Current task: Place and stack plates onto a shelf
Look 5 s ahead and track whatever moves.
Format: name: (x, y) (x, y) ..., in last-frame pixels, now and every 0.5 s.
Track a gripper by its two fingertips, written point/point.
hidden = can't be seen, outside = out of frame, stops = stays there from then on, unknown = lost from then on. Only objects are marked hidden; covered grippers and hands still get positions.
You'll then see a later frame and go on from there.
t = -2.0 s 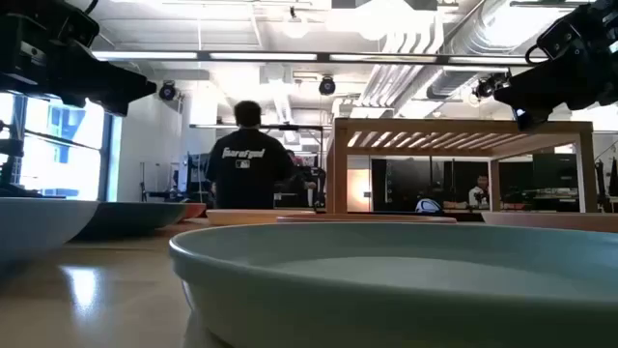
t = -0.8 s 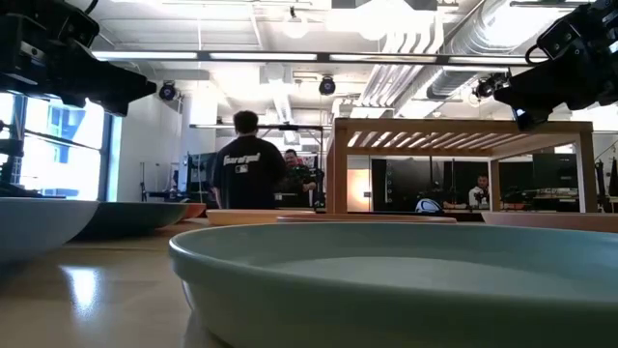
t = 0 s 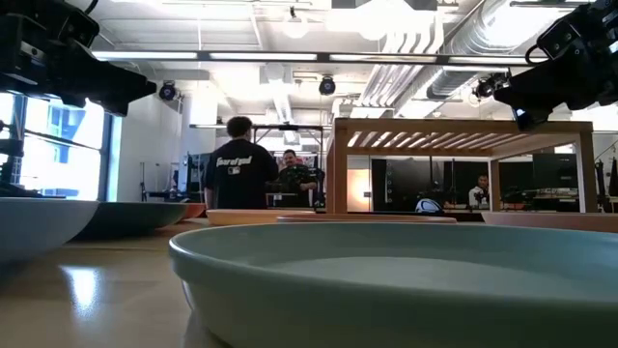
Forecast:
robot's left gripper: (156, 88)/(147, 83) (156, 88)/(147, 83) (156, 88)/(147, 83) (156, 91)/(149, 80) (159, 95)/(156, 80) (164, 78)/(160, 63) (165, 66)/(161, 50) (168, 64)/(166, 51) (158, 16)/(154, 1) outside outside
robot's right gripper: (510, 84)/(498, 94) (510, 84)/(498, 94) (510, 84)/(498, 94) (510, 84)/(498, 94) (510, 84)/(498, 94) (509, 83)/(498, 95) (500, 57)/(490, 71) (493, 24)/(484, 39) outside outside outside

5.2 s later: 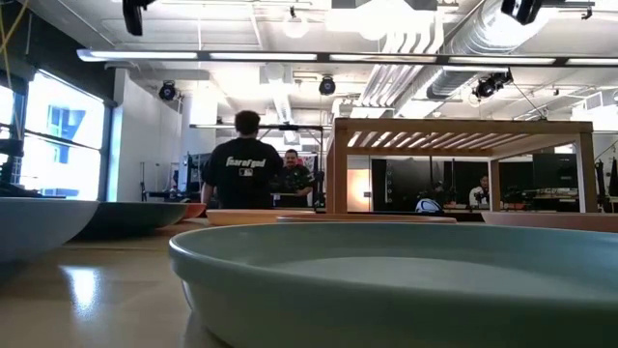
pink plate: (567, 224) (567, 224) (567, 224) (567, 224) (567, 224) (567, 224) (566, 224) (560, 212) (545, 180) (520, 126) (488, 65)
robot's left gripper: outside (203, 14)/(205, 3) (211, 25)/(213, 15) stops
robot's right gripper: outside (486, 36)/(488, 53) (497, 83)/(504, 96) (521, 146)/(528, 152) (537, 208)/(543, 207) (546, 236)/(551, 231) (541, 233)/(543, 232) (551, 222)/(551, 222) (513, 154)/(513, 154) (476, 78)/(476, 78) outside

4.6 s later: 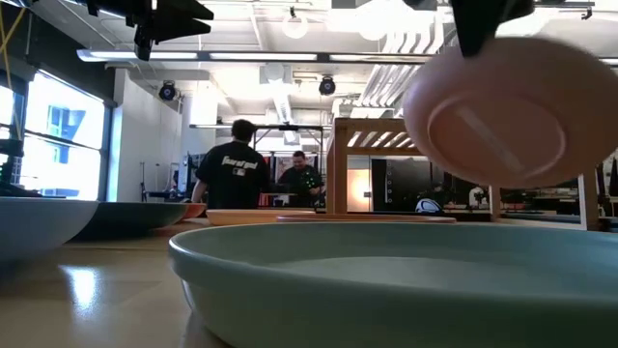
pink plate: (515, 113) (481, 53) (439, 60) (420, 66) (458, 85) (489, 104) (496, 114) stops
robot's left gripper: (212, 27)/(215, 17) (212, 27)/(215, 17) (212, 27)/(215, 17) (212, 28)/(215, 17) (210, 31)/(213, 21) (210, 32)/(213, 22) (210, 32)/(213, 22) (210, 32)/(213, 22) (210, 31)/(214, 21) (202, 13)/(205, 3) (187, 76)/(192, 65)
robot's right gripper: (473, 54)/(473, 54) outside (413, 26)/(413, 26) (405, 44)/(405, 44) (469, 70)/(469, 70) (495, 103)/(495, 103) (490, 114)/(490, 114) (487, 117)/(487, 117) (472, 102)/(473, 101) (443, 51)/(448, 55) (443, 49)/(448, 54)

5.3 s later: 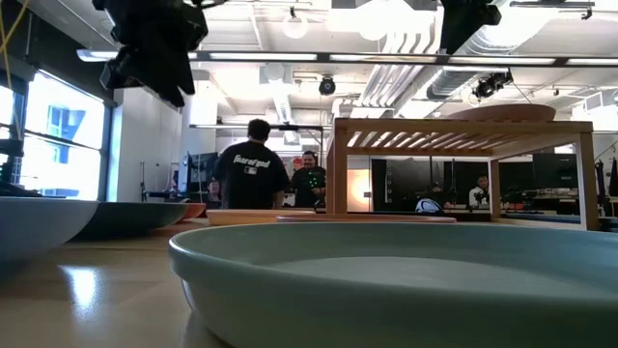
dark green plate: (104, 219) (104, 219) (104, 219) (104, 219) (104, 219) (97, 219) (106, 200) (194, 148) (253, 110) (300, 76) (325, 48)
robot's left gripper: (184, 106)/(192, 96) (178, 146)/(189, 140) (169, 177)/(182, 173) (171, 201)/(184, 198) (165, 222)/(178, 221) (164, 222)/(169, 221) (175, 188)/(176, 188) (225, 113)/(225, 113) (250, 80)/(250, 79) (267, 61)/(267, 61) (277, 47)/(277, 47)
robot's right gripper: (443, 50)/(448, 54) (443, 50)/(448, 54) (443, 51)/(448, 55) (444, 52)/(449, 55) (448, 53)/(452, 56) (449, 53)/(453, 56) (448, 53)/(453, 56) (448, 52)/(452, 56) (437, 44)/(440, 50) (427, 40)/(434, 47) (416, 27)/(425, 36)

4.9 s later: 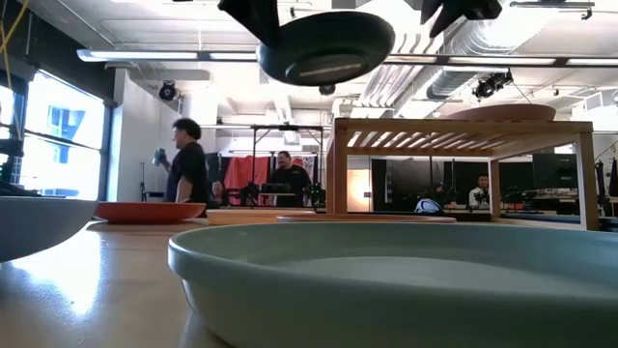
dark green plate: (325, 48) (323, 48) (328, 39) (325, 42) (326, 45) (338, 49) (376, 47) (417, 49) (457, 62) (481, 68) (489, 77)
robot's left gripper: (277, 47)/(277, 47) (267, 44)/(267, 44) (273, 40)/(273, 40) (268, 42)/(268, 42) (269, 42)/(266, 43) (274, 45)/(260, 46) (271, 46)/(257, 47) (273, 63)/(264, 63) (272, 78)/(267, 78) stops
robot's right gripper: (421, 27)/(429, 35) (396, 47)/(406, 55) (382, 53)/(392, 61) (384, 58)/(386, 60) (385, 59)/(385, 59) (396, 62)/(396, 62) (426, 59)/(427, 59) (460, 42)/(460, 42) (500, 58)/(500, 58) (533, 63)/(533, 63) (547, 72)/(547, 72)

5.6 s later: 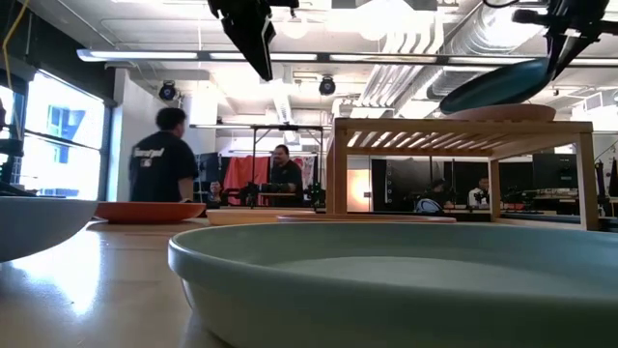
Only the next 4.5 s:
dark green plate: (497, 87) (498, 93) (499, 99) (498, 103) (496, 107) stops
robot's left gripper: (270, 80)/(266, 79) (270, 80)/(266, 79) (270, 80)/(266, 79) (258, 85)/(255, 83) (207, 110)/(207, 109) (175, 159)/(179, 162) (167, 192)/(172, 196) (160, 207)/(166, 212) (155, 213)/(159, 216) (150, 213)/(150, 213)
robot's right gripper: (546, 81)/(546, 81) (540, 85)/(540, 85) (537, 85)/(548, 86) (525, 76)/(537, 80) (468, 32)/(474, 41) (452, 18)/(455, 28) (444, 31)/(448, 41) stops

